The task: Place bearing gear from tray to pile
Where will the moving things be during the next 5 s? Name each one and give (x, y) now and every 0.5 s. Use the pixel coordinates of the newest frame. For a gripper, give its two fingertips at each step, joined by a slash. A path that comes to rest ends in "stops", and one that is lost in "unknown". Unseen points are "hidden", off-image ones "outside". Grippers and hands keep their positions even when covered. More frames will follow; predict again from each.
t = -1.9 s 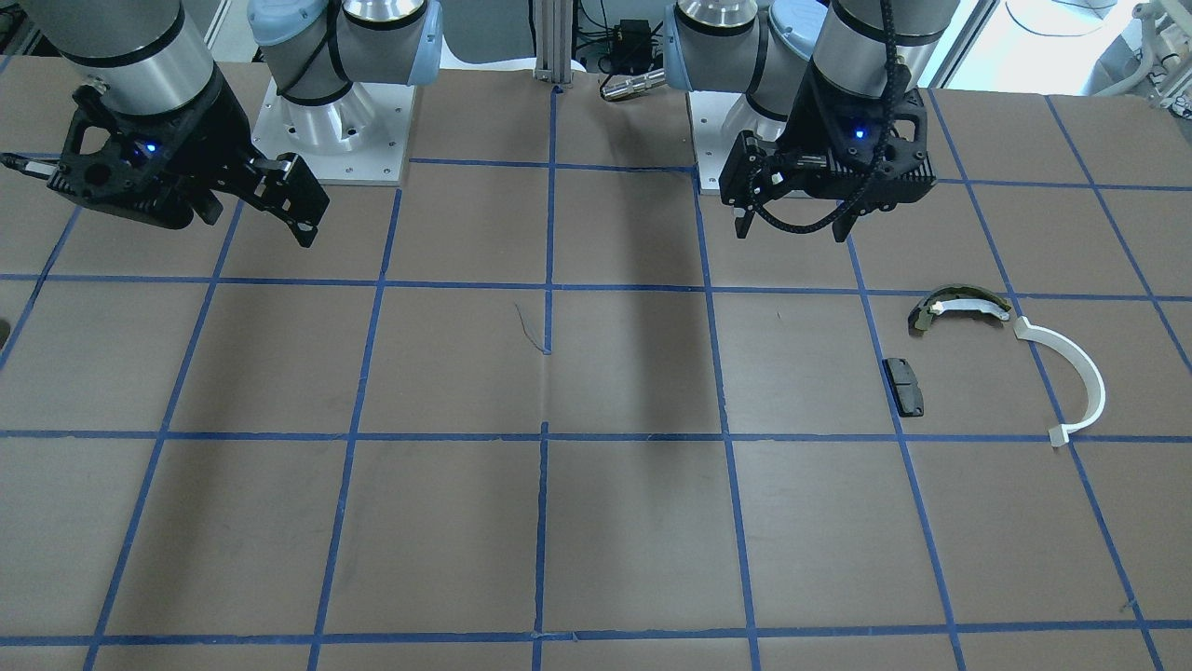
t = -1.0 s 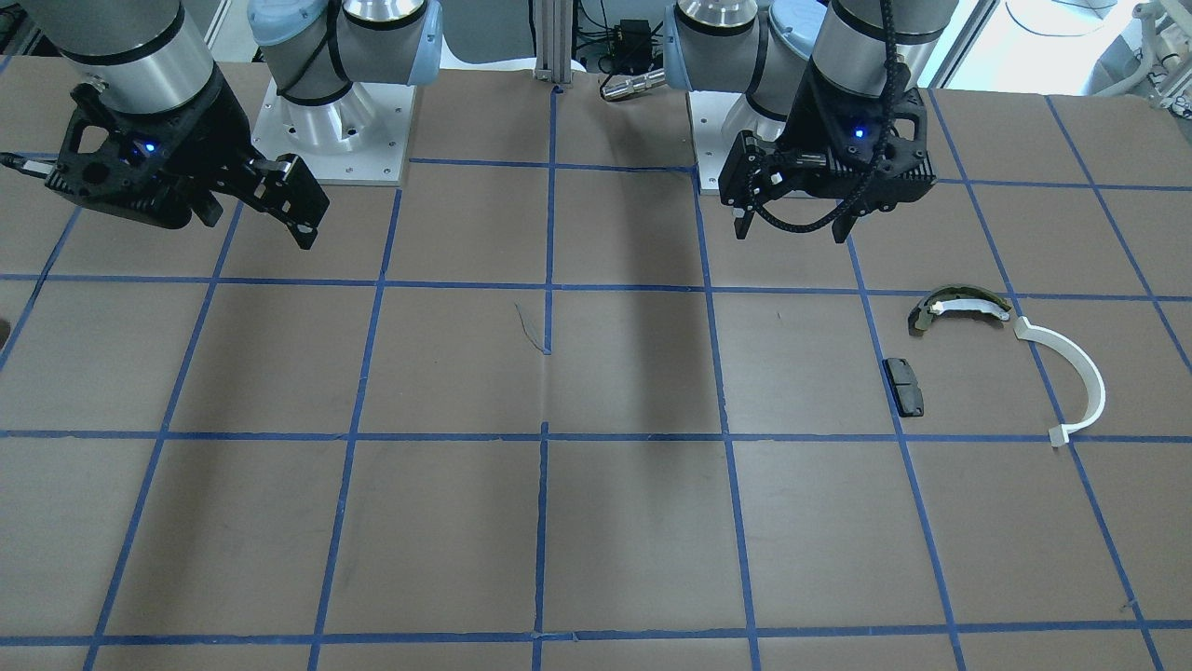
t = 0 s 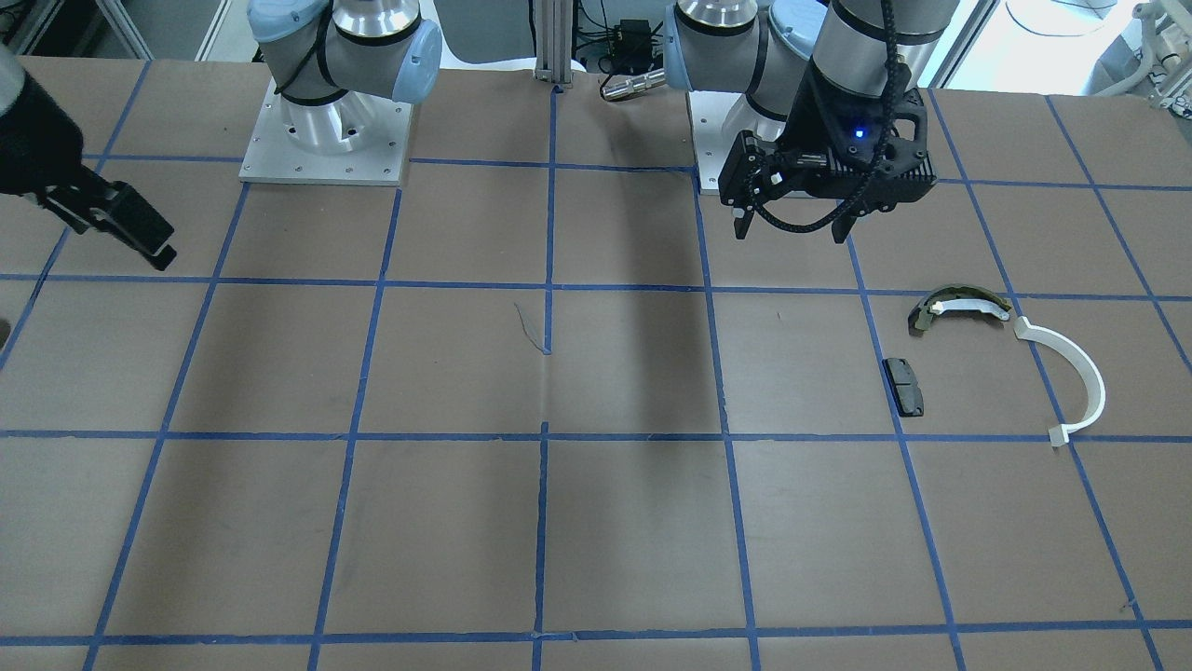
robot's right gripper: (172, 263)/(96, 230) (16, 277)/outside outside outside outside outside outside outside outside outside (251, 476)/(231, 471)

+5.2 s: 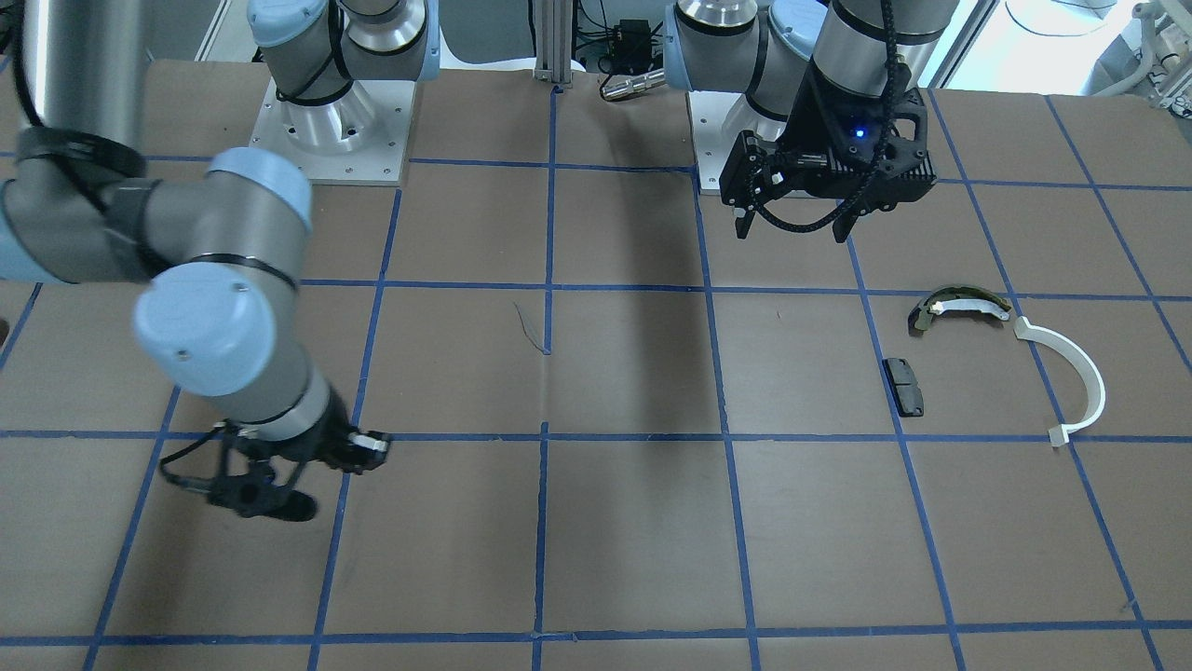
robot's left gripper: (831, 239)/(742, 236) (831, 244)/(743, 240) (832, 249)/(745, 247) (822, 269)/(739, 268) (786, 346)/(713, 346) (697, 372)/(630, 375) (607, 373)/(544, 375) (594, 399)/(531, 399) (580, 402)/(543, 402) (579, 407)/(557, 407) (714, 431)/(692, 430)
robot's right gripper: (344, 467)/(325, 463) (505, 429)/(487, 426) (552, 401)/(536, 398) (563, 392)/(538, 389) (503, 416)/(434, 402) (266, 409)/(189, 397) (84, 377)/outside (12, 355)/outside outside outside outside

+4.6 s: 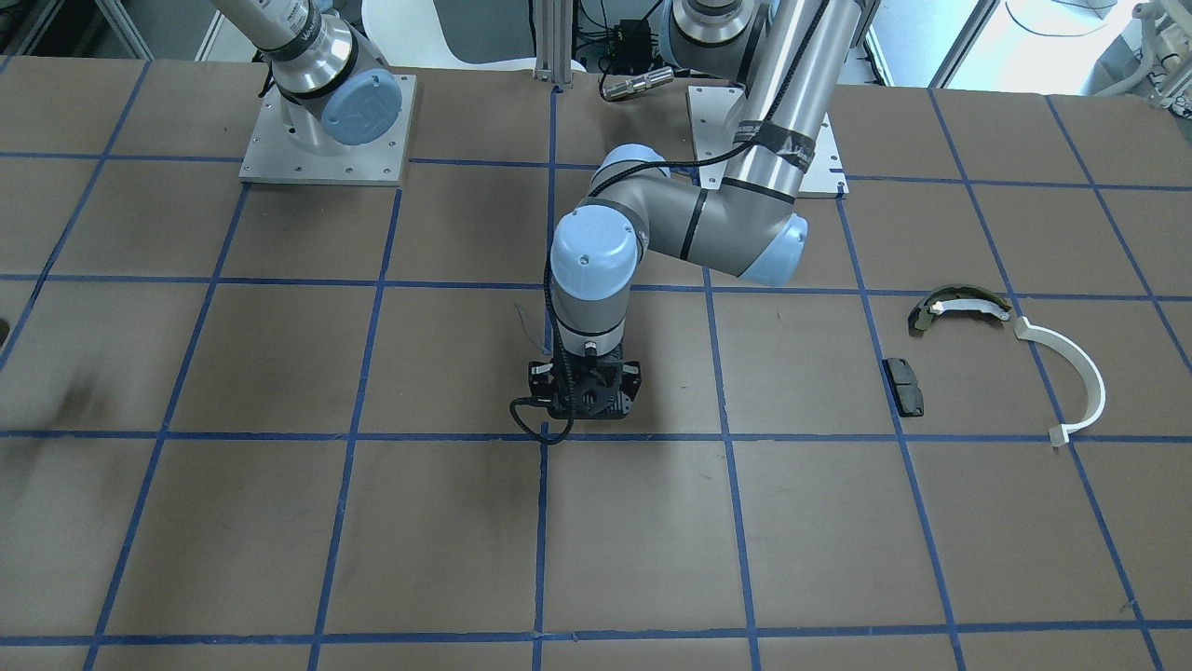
robot's left gripper: (596, 413)/(575, 413) (764, 432)/(742, 431) (919, 424)/(898, 423) (958, 418)/(938, 417) (992, 416)/(943, 414) (996, 413)/(928, 408) (932, 364)/(856, 364) (867, 269)/(777, 267) (856, 270)/(763, 265) stops
robot's right gripper: outside outside outside outside outside outside outside outside outside (93, 411)/(86, 421) (280, 422)/(272, 431)

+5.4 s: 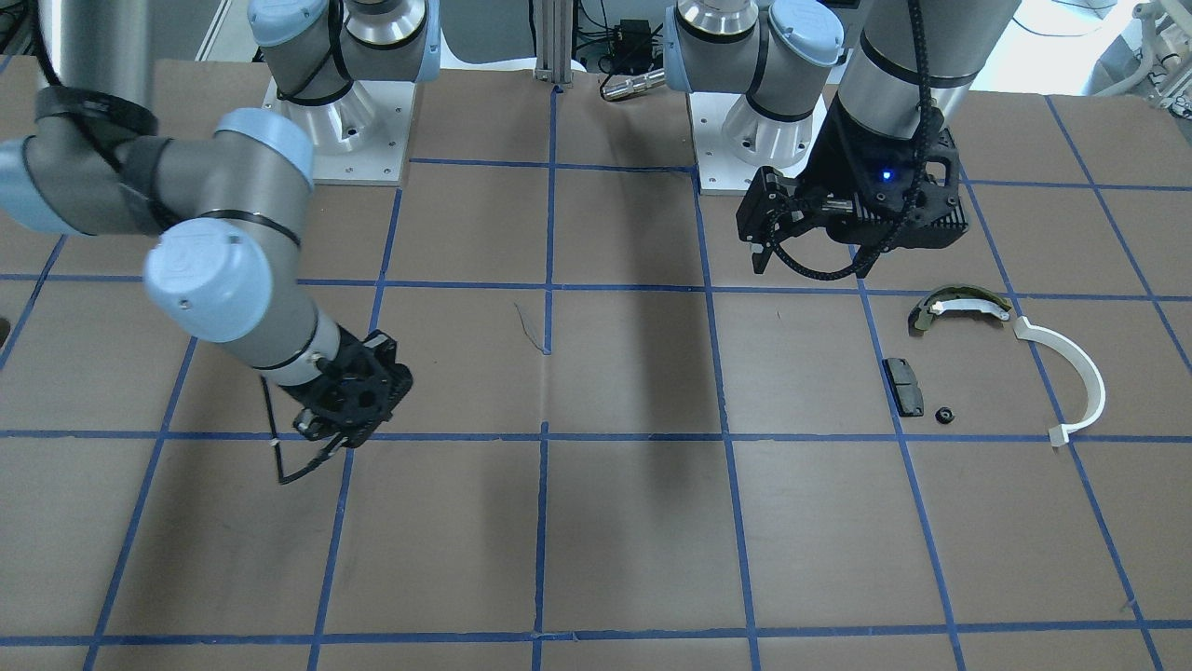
robot's left gripper: (852, 273)/(760, 269) (853, 273)/(760, 269) (849, 283)/(758, 279) (822, 321)/(740, 318) (754, 360)/(684, 363) (646, 355)/(582, 365) (626, 351)/(565, 360) (629, 358)/(569, 367) (624, 362)/(574, 370) (611, 372)/(592, 375) (649, 390)/(630, 393)
robot's right gripper: (437, 396)/(430, 404) (537, 376)/(529, 383) (583, 359)/(576, 367) (592, 356)/(556, 389) (451, 392)/(380, 423) (286, 315)/(198, 322) (241, 263)/(147, 257) (273, 249)/(180, 246) (318, 237)/(226, 238) stops

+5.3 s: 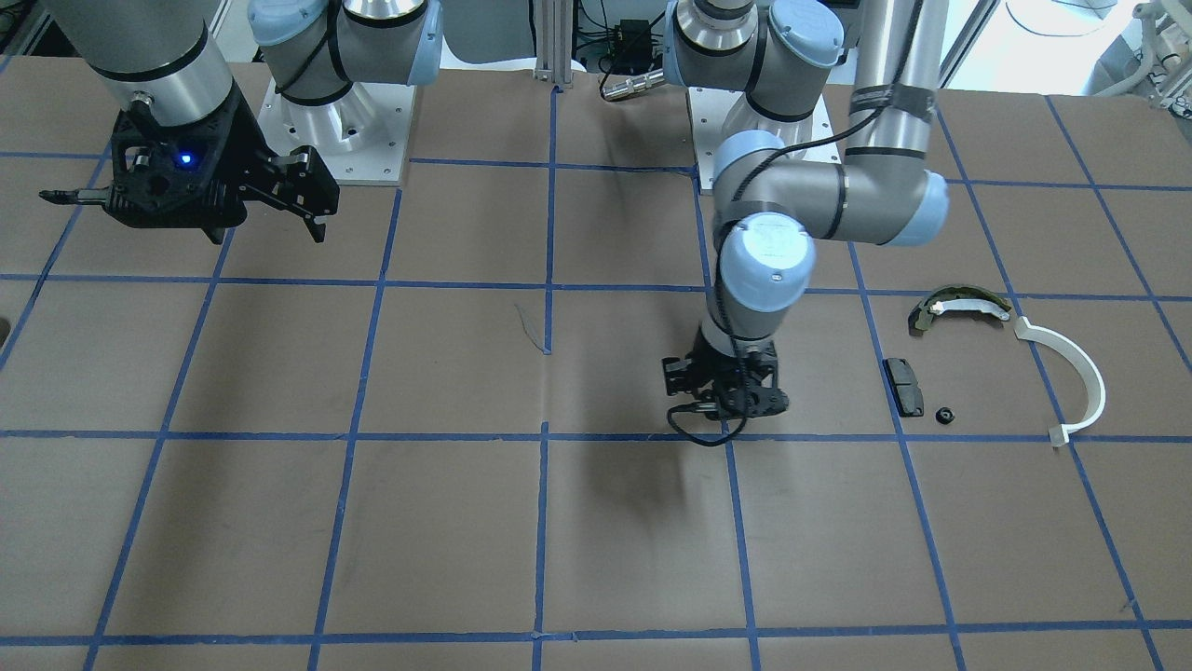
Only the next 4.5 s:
robot's left gripper: (734, 396)/(714, 397) (885, 393)/(865, 392) (952, 407)/(932, 406) (973, 422)/(953, 421) (984, 419)/(961, 419) (1022, 411)/(955, 409) (1046, 367)/(971, 366) (951, 307)/(867, 314) (866, 255)/(777, 260) (849, 246)/(758, 248)

